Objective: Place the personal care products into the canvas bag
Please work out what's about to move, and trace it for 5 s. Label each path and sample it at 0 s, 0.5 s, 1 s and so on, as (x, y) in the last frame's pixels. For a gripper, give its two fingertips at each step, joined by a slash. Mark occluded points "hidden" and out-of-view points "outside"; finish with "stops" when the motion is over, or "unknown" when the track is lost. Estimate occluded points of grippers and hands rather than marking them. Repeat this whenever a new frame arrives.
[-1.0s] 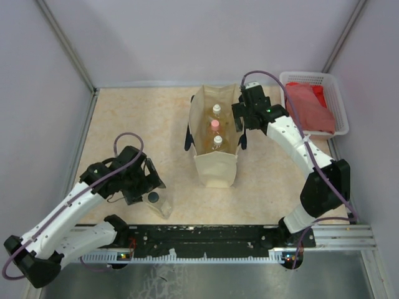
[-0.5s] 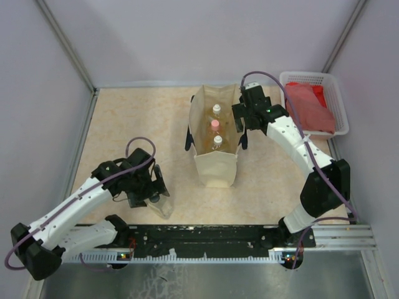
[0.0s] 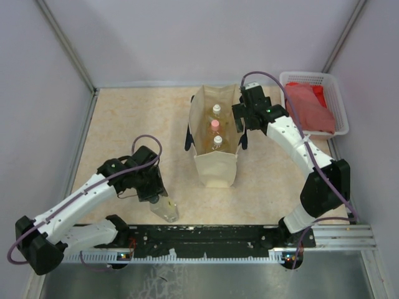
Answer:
clear bottle with dark cap: (164, 208) (165, 197) (166, 187) (169, 186) (169, 185) (171, 175) (178, 124) (197, 96) (221, 106) (229, 115) (232, 124)
robot's left gripper: (155, 199)/(167, 195) (156, 186)/(168, 183) (159, 175)/(173, 174) (161, 171)/(180, 169) (161, 184)/(178, 181) (163, 179)/(175, 178) (162, 119)/(175, 121) (188, 89)/(201, 94) (215, 103)/(225, 107) (219, 111)/(230, 113) (223, 110)/(241, 115)
robot's right gripper: (243, 126)/(264, 121) (244, 127)/(265, 122) (245, 128)/(267, 123) (247, 129)/(269, 123) (248, 129)/(270, 124) (248, 129)/(270, 124) (248, 130)/(270, 125) (250, 129)/(268, 125) (251, 127)/(270, 124) stops

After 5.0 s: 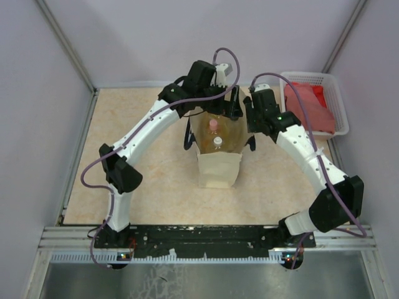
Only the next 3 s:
clear bottle with dark cap: (233, 125) (233, 124) (233, 124) (232, 127) (231, 135) stops
robot's left gripper: (223, 110)/(242, 114) (221, 103)/(240, 108) (194, 107)/(214, 111) (169, 113)/(190, 115) (172, 116)/(192, 117) (165, 115)/(186, 116) (143, 115)/(167, 113)
robot's right gripper: (252, 125)/(260, 124) (251, 123)/(258, 123) (250, 123)/(257, 122) (248, 124)/(248, 123) (244, 130)/(245, 129) (237, 113)/(263, 110) (257, 93)/(285, 92)

